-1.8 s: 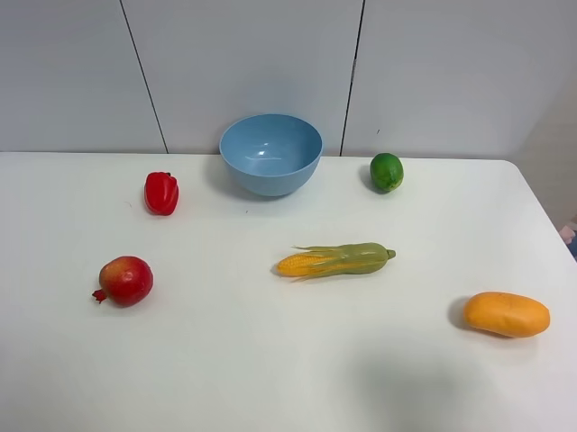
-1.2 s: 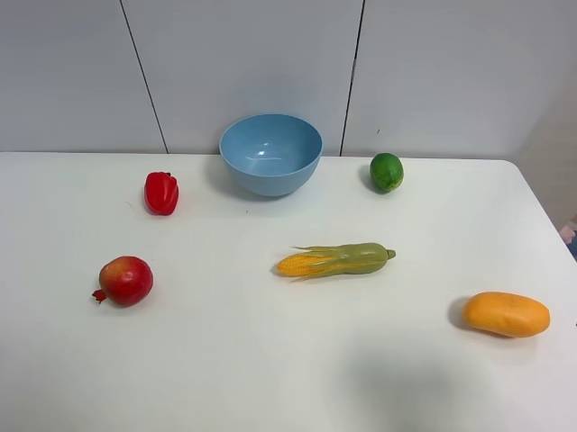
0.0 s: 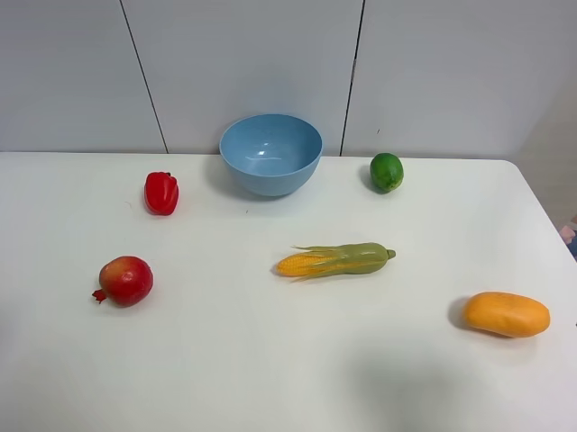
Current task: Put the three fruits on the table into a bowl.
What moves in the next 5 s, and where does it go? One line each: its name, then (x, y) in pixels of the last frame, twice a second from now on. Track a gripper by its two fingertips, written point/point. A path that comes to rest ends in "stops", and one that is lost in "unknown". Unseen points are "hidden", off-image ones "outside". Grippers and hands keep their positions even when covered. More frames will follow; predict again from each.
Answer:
red pomegranate: (125, 281) (125, 281) (125, 281) (125, 281) (125, 281) (143, 248) (176, 186) (209, 123) (243, 111) (281, 139) (269, 158)
left gripper: outside (78, 266)/(72, 251) (114, 267)/(106, 248) (140, 274)/(130, 251) (145, 289)/(133, 261) (165, 266)/(153, 236) (197, 205)/(188, 178) (229, 144)/(223, 121) (264, 126)/(260, 106) (277, 136)/(278, 115) (274, 108)/(275, 81)

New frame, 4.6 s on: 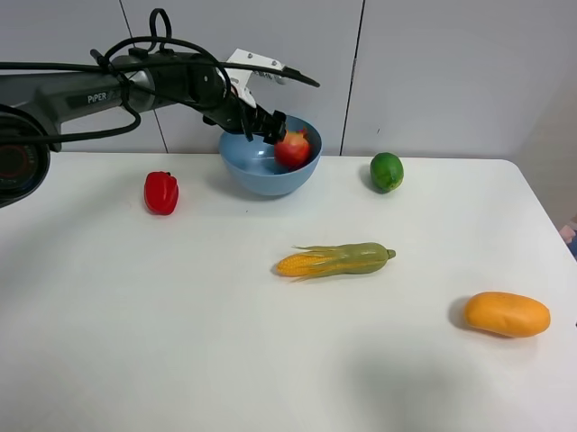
red pomegranate: (292, 149) (267, 160) (273, 163) (274, 158) (260, 158) stops
left gripper: (279, 139)/(281, 118) (250, 97)/(252, 70) (127, 71)/(129, 43) (5, 72)/(5, 54) outside outside outside outside outside outside outside

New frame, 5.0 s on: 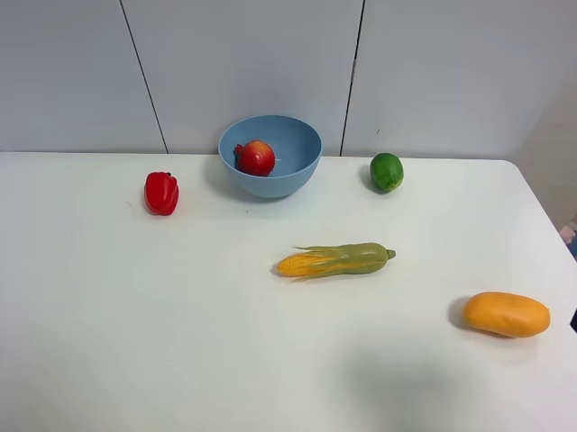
right gripper: outside outside outside outside (563, 336)/(575, 268) (556, 330)/(555, 261) (542, 328)/(532, 261) (524, 330)/(513, 267) (515, 332)/(505, 271) (508, 335)/(499, 276) (501, 338)/(493, 281)

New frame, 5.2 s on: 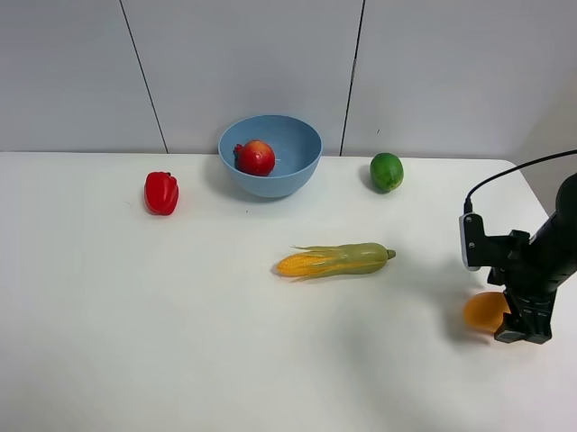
orange mango: (506, 314) (505, 307) (481, 246) (392, 114) (337, 138) (282, 163) (273, 172) stops
right gripper: (499, 339)/(491, 283) (488, 326)/(487, 285) (454, 250)/(465, 224) (368, 107)/(378, 90) (318, 123)/(319, 102) (269, 139)/(260, 115) (261, 144)/(252, 117) (283, 150)/(288, 119) (365, 171)/(427, 154) (382, 157)/(442, 151) (376, 165)/(424, 162)

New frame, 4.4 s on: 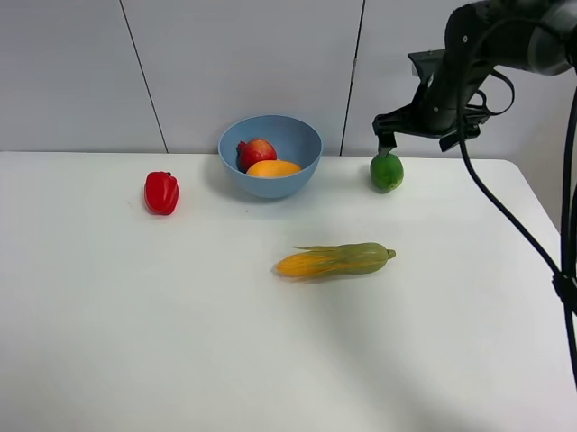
green lime: (387, 172) (387, 172) (387, 172) (386, 171) (378, 144) (307, 87) (281, 108) (293, 144) stops
right gripper: (382, 156)/(444, 149) (376, 164)/(426, 160) (371, 173)/(407, 171) (369, 180)/(396, 176) (363, 157)/(386, 151) (298, 110)/(309, 94) (272, 133)/(281, 119) (273, 146)/(303, 131) (371, 148)/(402, 132) (483, 149)/(510, 133) outside

